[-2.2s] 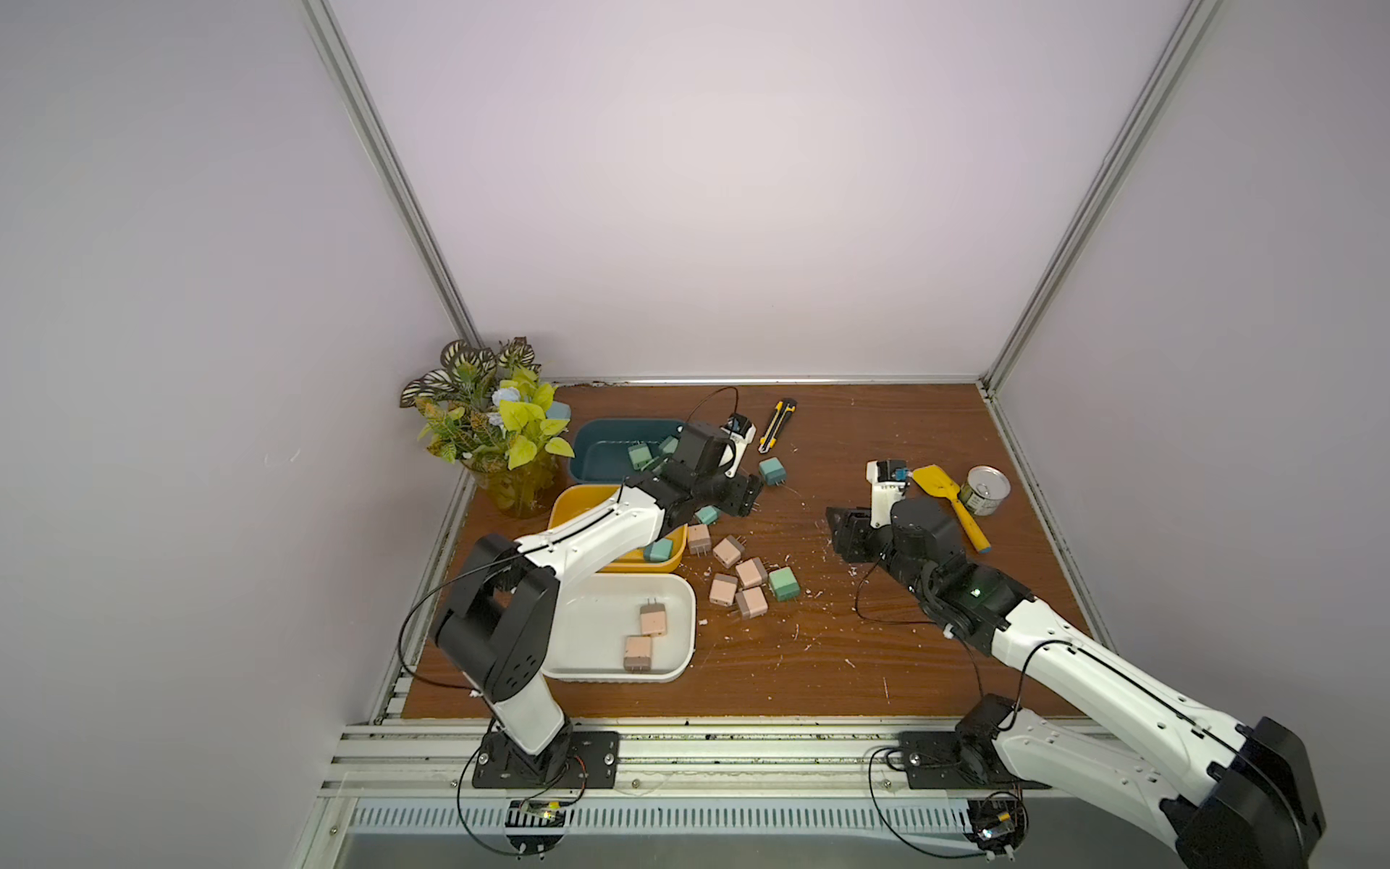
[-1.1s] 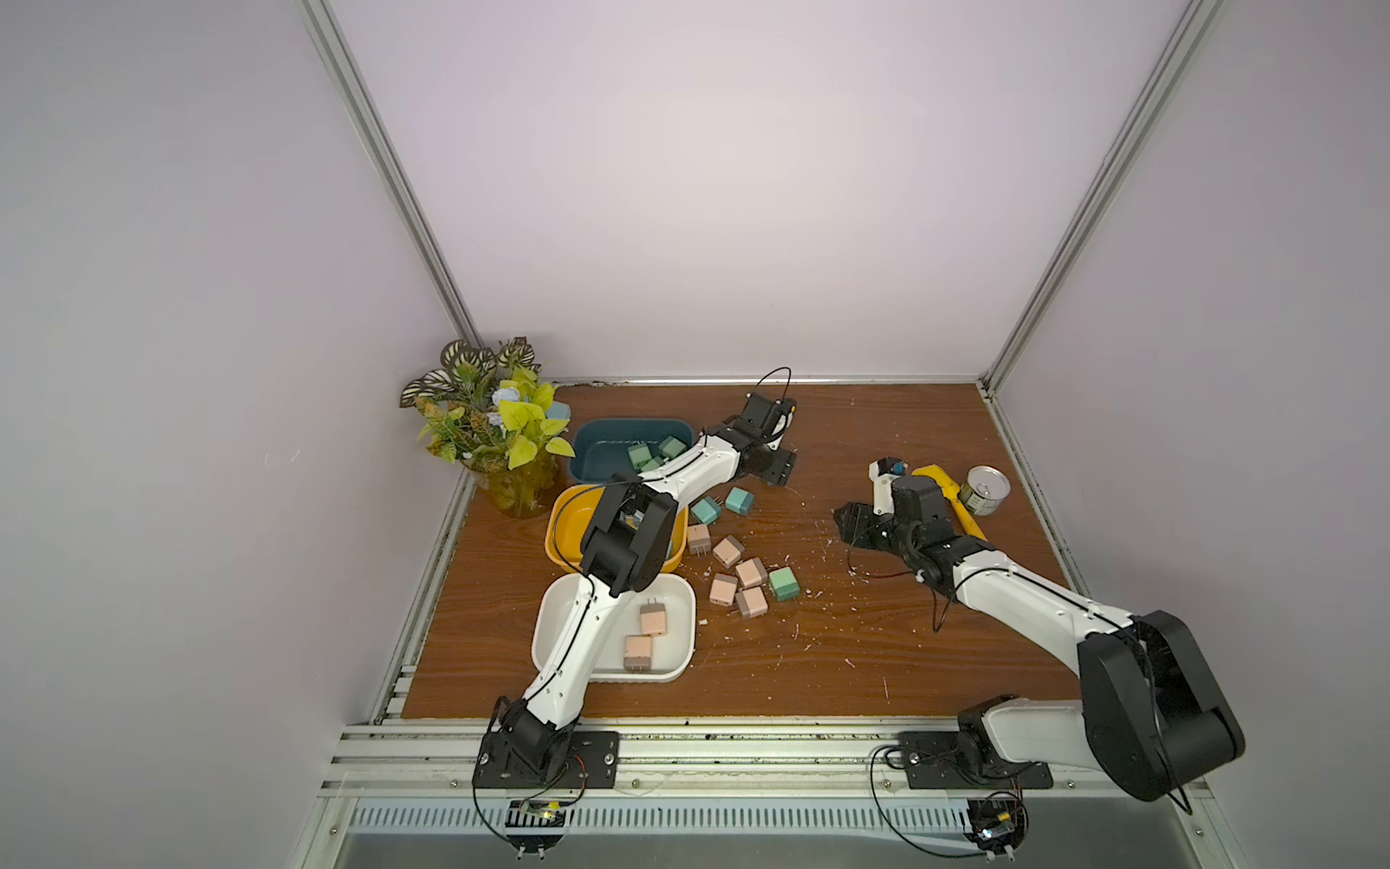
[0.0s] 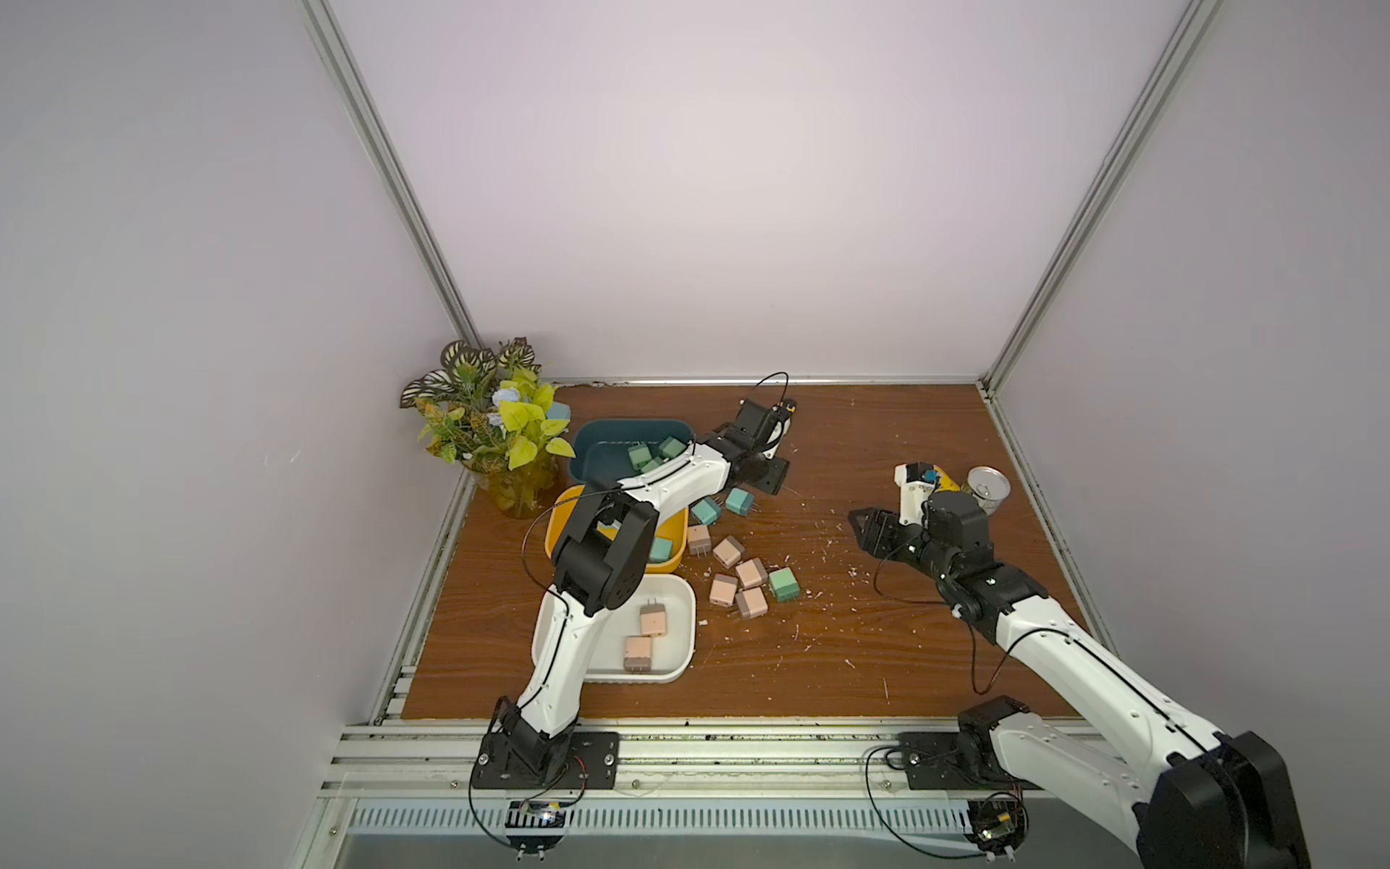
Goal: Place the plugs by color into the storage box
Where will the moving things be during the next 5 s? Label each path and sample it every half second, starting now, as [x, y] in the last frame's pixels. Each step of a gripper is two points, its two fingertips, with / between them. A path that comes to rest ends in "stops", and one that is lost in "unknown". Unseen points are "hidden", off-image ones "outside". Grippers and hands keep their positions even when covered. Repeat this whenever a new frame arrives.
green plug: [784, 582] [784, 582] [784, 582] [784, 582] [784, 582] [784, 582] [784, 582] [784, 581] [784, 580] [785, 573] [769, 550]
robot's left gripper: [760, 464]/[785, 476] [750, 455]/[777, 469] [708, 487]/[737, 501] [659, 515]/[688, 527] [653, 501]/[688, 517] [656, 499]/[692, 514] [674, 485]/[707, 502] [688, 498]/[719, 514] stops
robot's right gripper: [848, 513]/[871, 517] [841, 517]/[860, 520] [786, 529]/[805, 527] [754, 536]/[774, 533] [738, 539]/[760, 535] [732, 541]/[756, 537] [755, 558]/[784, 550] [767, 588]/[798, 580] [775, 595]/[798, 589] [777, 585]/[798, 580] [767, 565]/[788, 559]

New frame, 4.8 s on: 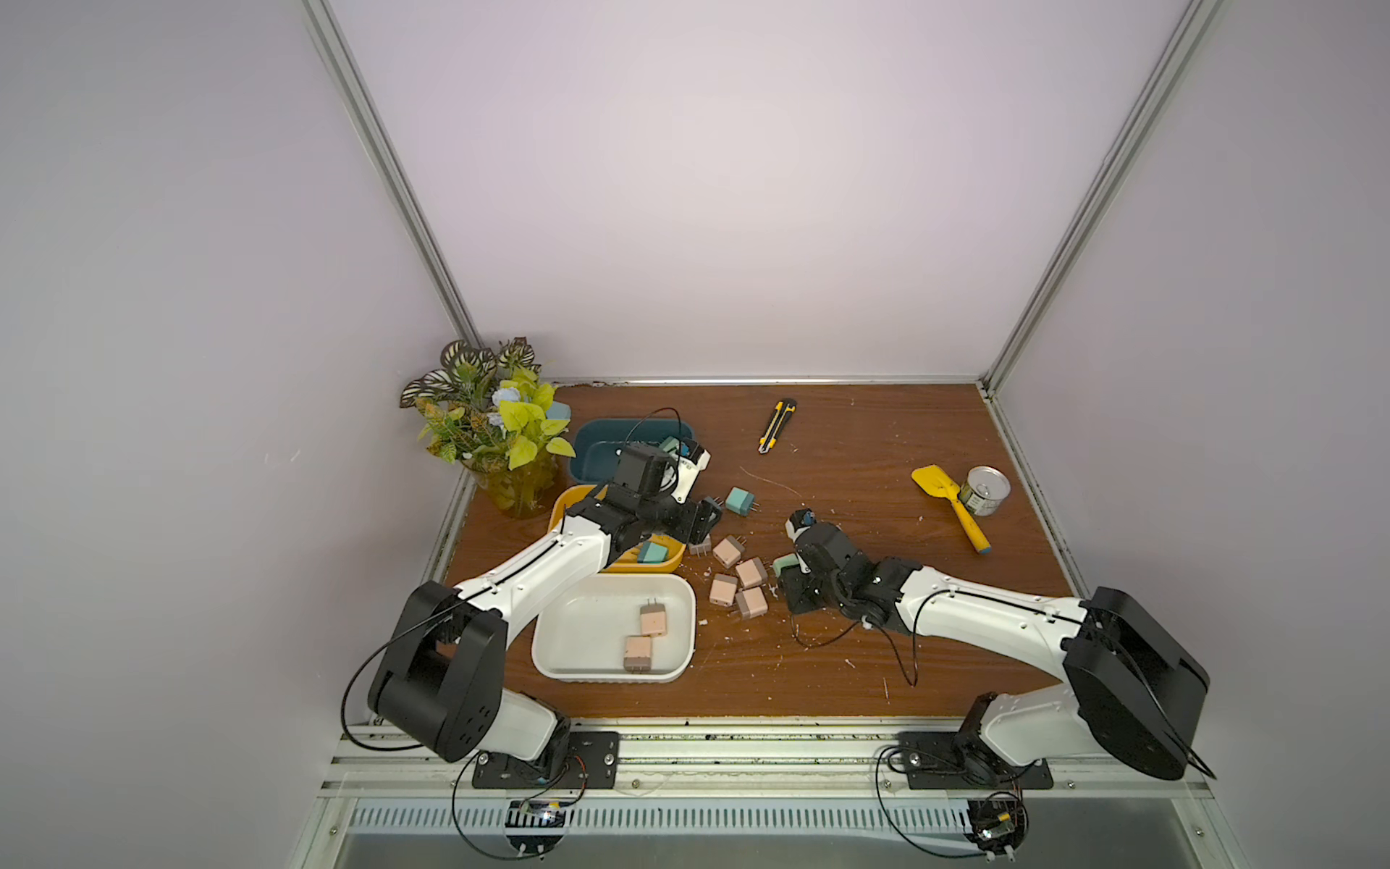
green plug: [786, 569] [749, 528] [703, 509] hidden hidden [609, 457] [602, 461] stops
robot's left gripper: [692, 501]/[720, 515] [682, 485]/[712, 501] [621, 468]/[654, 473] [617, 466]/[651, 469] [591, 465]/[625, 462] [590, 468]/[624, 466] [595, 470]/[628, 467] [600, 469]/[632, 466] [612, 465]/[645, 467] [699, 511]/[728, 532] [724, 543]/[747, 571]
robot's right gripper: [778, 582]/[799, 577] [740, 543]/[760, 536] [698, 530]/[717, 523] [654, 494]/[672, 487] [612, 471]/[629, 465] [605, 462]/[626, 459] [606, 453]/[627, 451] [624, 453]/[647, 449] [666, 481]/[691, 477] [749, 528]/[777, 523] [806, 550]/[837, 548]

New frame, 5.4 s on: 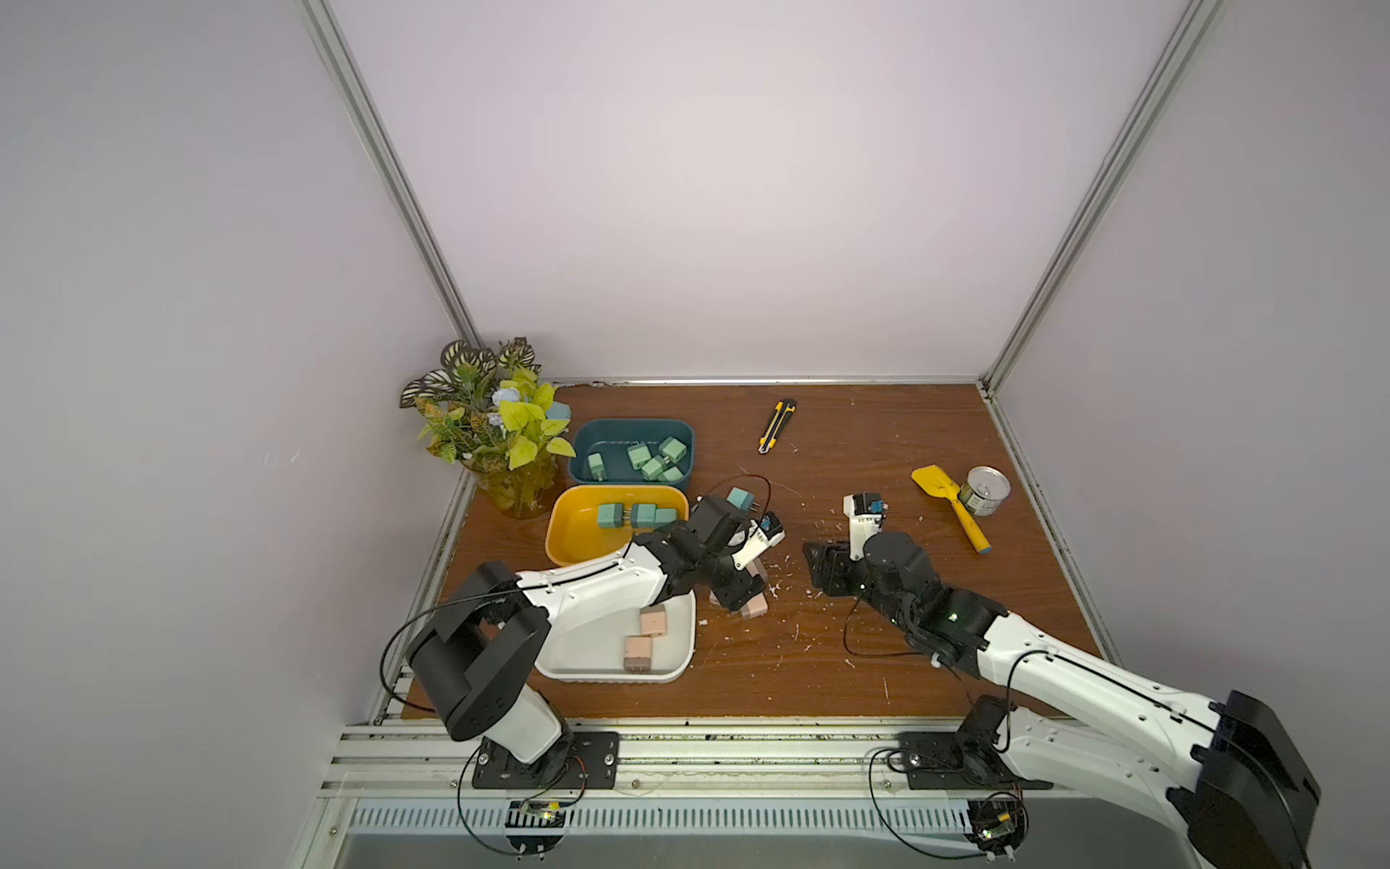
robot's left gripper: [745, 559]/[765, 590] [747, 569]/[766, 600] [750, 570]/[767, 597] [750, 596]/[764, 625] [746, 599]/[758, 624] [747, 596]/[757, 618] [749, 584]/[760, 606] [724, 572]/[741, 591] [657, 574]/[681, 579] [629, 576]/[653, 573] [609, 596]/[637, 589]
robot's right gripper: [802, 546]/[832, 544] [795, 547]/[826, 545] [796, 547]/[827, 546] [800, 548]/[831, 547] [799, 551]/[830, 550] [811, 555]/[841, 555] [803, 566]/[830, 563] [784, 579]/[806, 567] [770, 572]/[789, 557] [761, 576]/[781, 560] [744, 579]/[765, 562]

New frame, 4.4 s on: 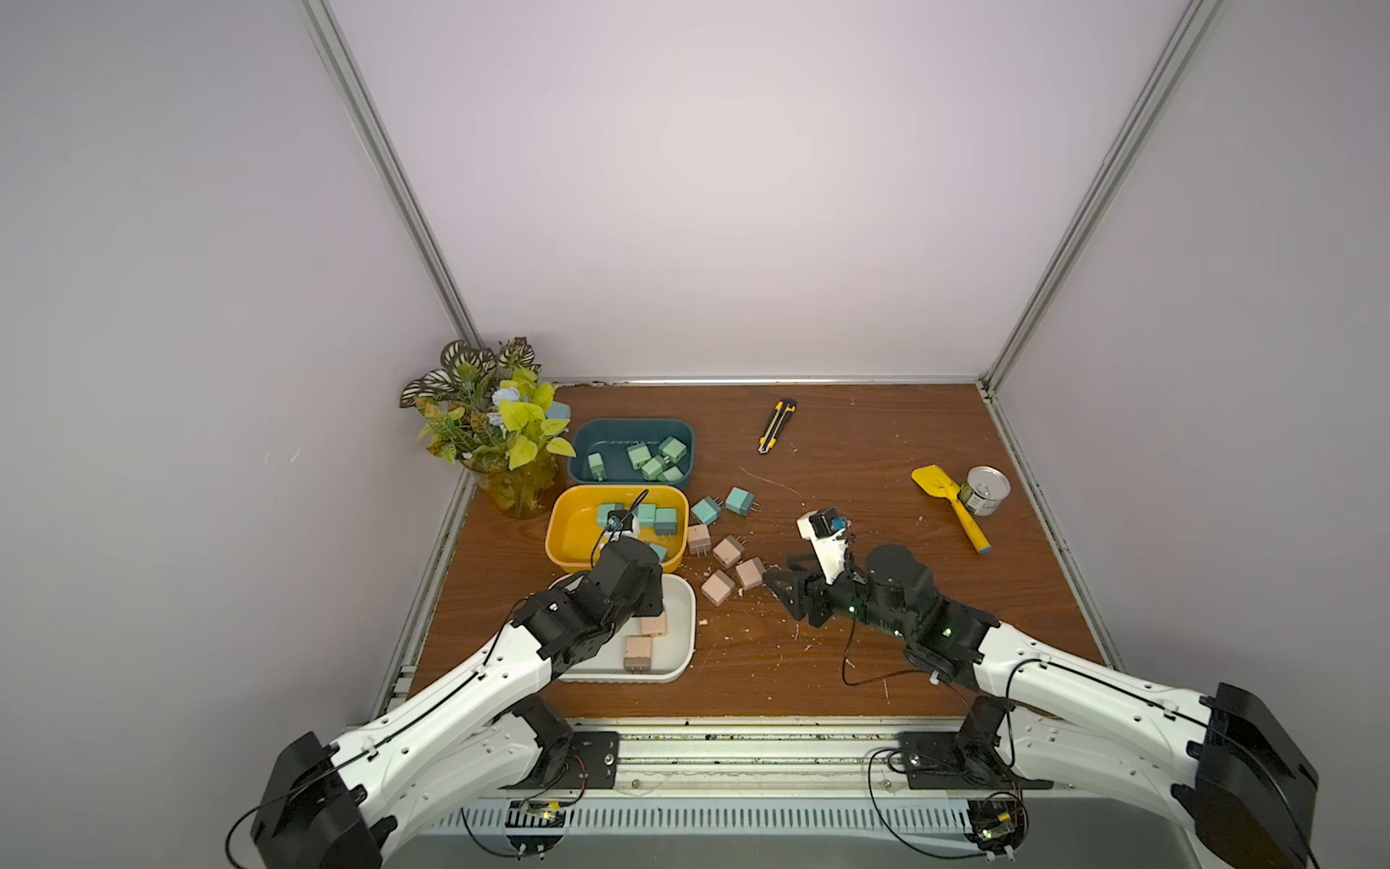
robot's left gripper: [633, 574]/[657, 573] [614, 593]/[638, 588] [597, 590]/[631, 582] [614, 570]/[648, 569] [673, 529]/[704, 539] [719, 501]/[746, 514] [727, 488]/[751, 500] stops
robot's right gripper: [762, 577]/[782, 561] [748, 579]/[769, 562] [741, 574]/[764, 557] [761, 564]/[791, 553] [766, 549]/[798, 541] [782, 530]/[812, 527] [775, 520]/[801, 517] [772, 514]/[797, 512] [790, 529]/[817, 528] stops

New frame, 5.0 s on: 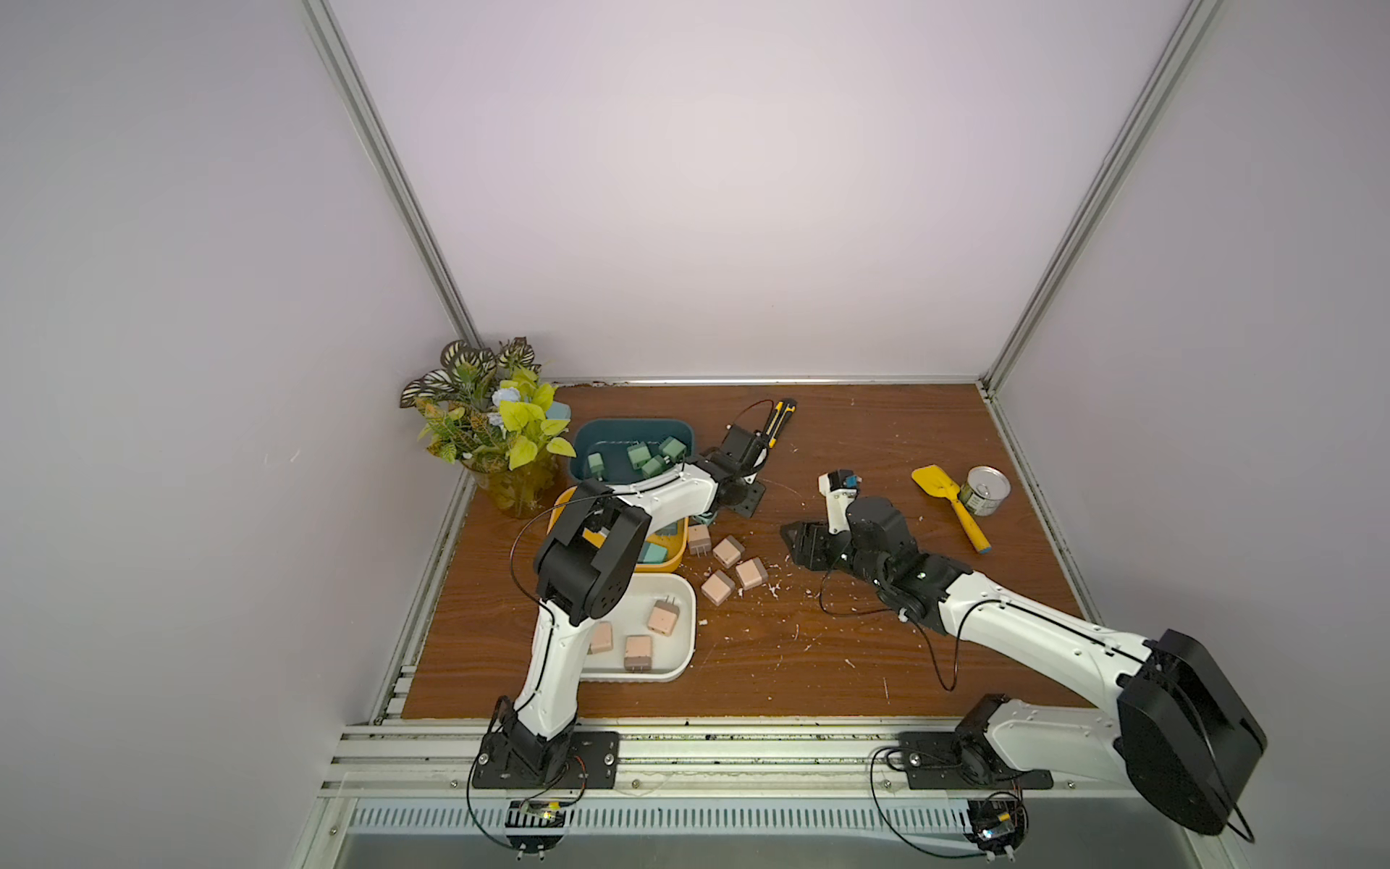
robot's left gripper: [735, 487]/[755, 498] [736, 492]/[757, 503] [695, 510]/[718, 519] [642, 498]/[667, 503] [616, 504]/[645, 510] [606, 501]/[643, 507] [609, 505]/[645, 511] [636, 495]/[667, 504] [673, 497]/[696, 511] [686, 554]/[706, 575] [684, 569]/[704, 589]
robot's right gripper: [780, 530]/[807, 529] [783, 525]/[809, 524] [771, 533]/[795, 530] [729, 545]/[753, 539] [707, 545]/[732, 538] [707, 545]/[733, 539] [713, 550]/[741, 542] [730, 563]/[758, 554] [736, 576]/[764, 565] stops

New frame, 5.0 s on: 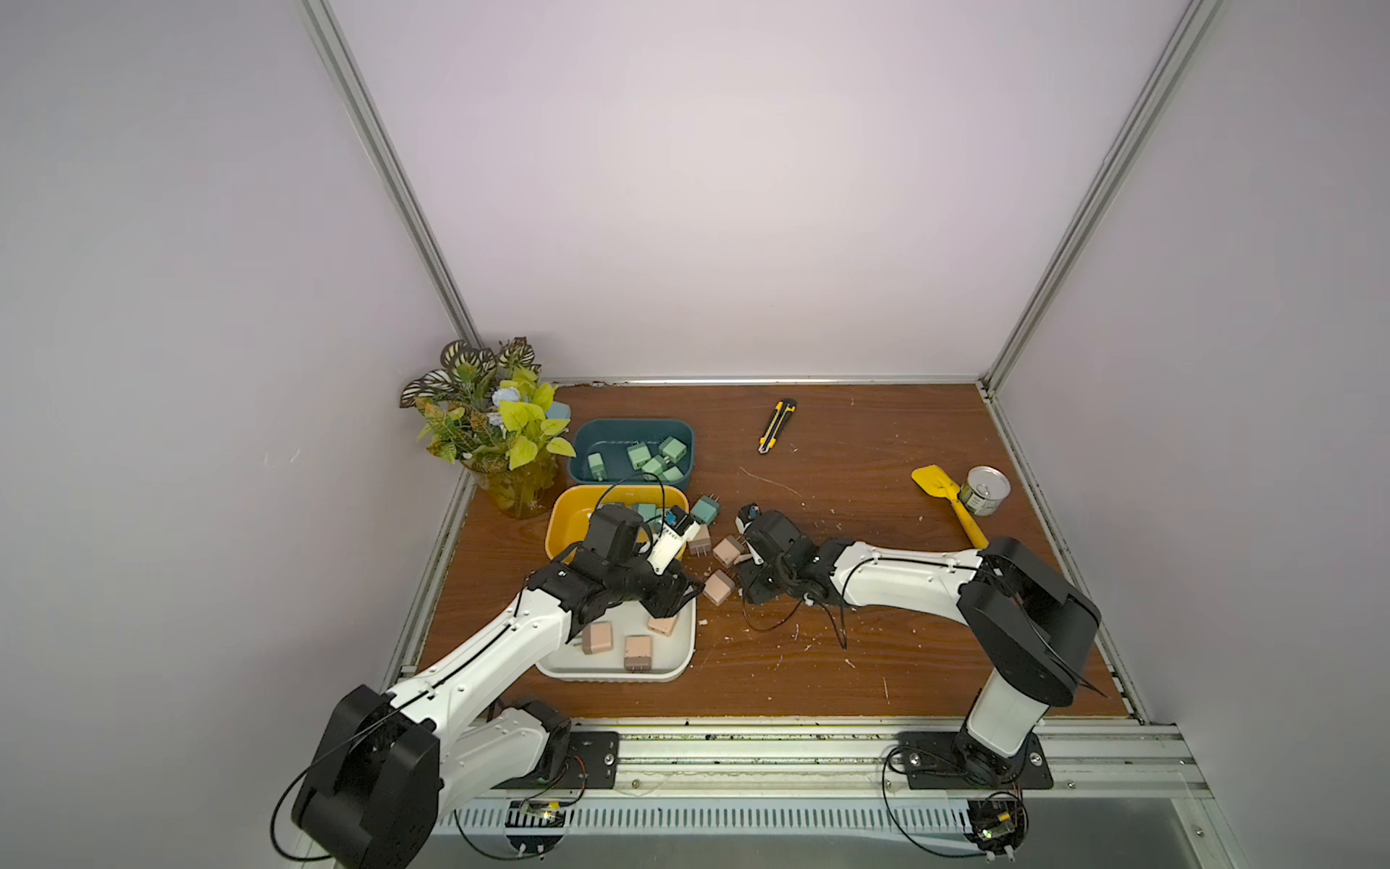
pink plug: [745, 567] [745, 561] [734, 551] [706, 562] [653, 592] [610, 609] stops
robot's left gripper: [684, 569]/[704, 589] [682, 565]/[703, 583] [652, 547]/[679, 556] [611, 535]/[645, 536] [588, 547]/[623, 545] [584, 547]/[619, 543] [594, 551]/[628, 548] [601, 553]/[634, 550] [639, 540]/[670, 544] [680, 497]/[708, 508] [692, 494]/[717, 506]
robot's right gripper: [737, 578]/[760, 567] [736, 571]/[760, 560] [726, 560]/[749, 549] [700, 580]/[722, 565] [645, 617]/[665, 598] [626, 615]/[652, 591] [650, 599]/[678, 576] [680, 591]/[709, 571] [713, 572]/[743, 558] [732, 560]/[763, 551] [764, 542]/[795, 541]

